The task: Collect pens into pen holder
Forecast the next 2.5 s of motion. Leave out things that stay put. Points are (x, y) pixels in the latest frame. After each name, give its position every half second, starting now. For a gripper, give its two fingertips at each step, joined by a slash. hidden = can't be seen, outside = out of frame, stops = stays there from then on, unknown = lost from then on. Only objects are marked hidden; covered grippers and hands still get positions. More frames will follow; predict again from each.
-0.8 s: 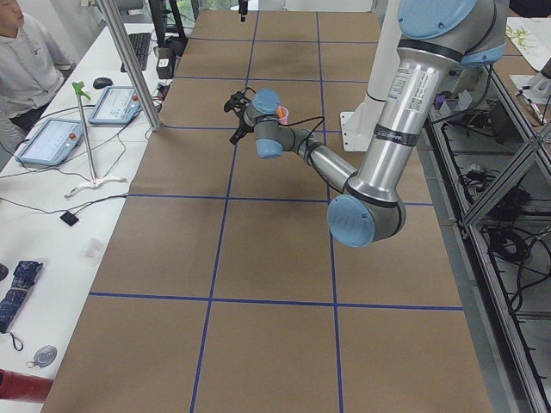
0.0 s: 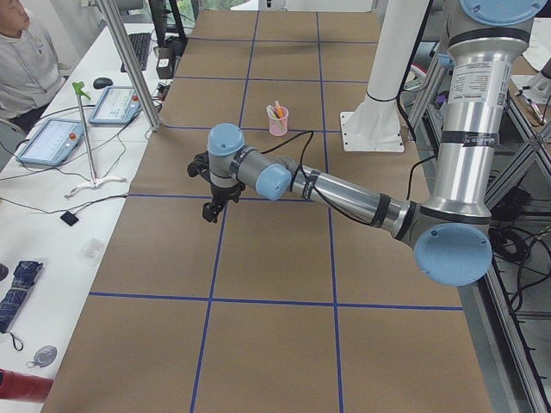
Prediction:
robot's left gripper: (215, 220)/(234, 202) (233, 276)/(248, 249) (260, 304)/(270, 274) (265, 305)/(270, 273) stops
robot's right gripper: (268, 7)/(266, 0) (275, 3)/outside stops

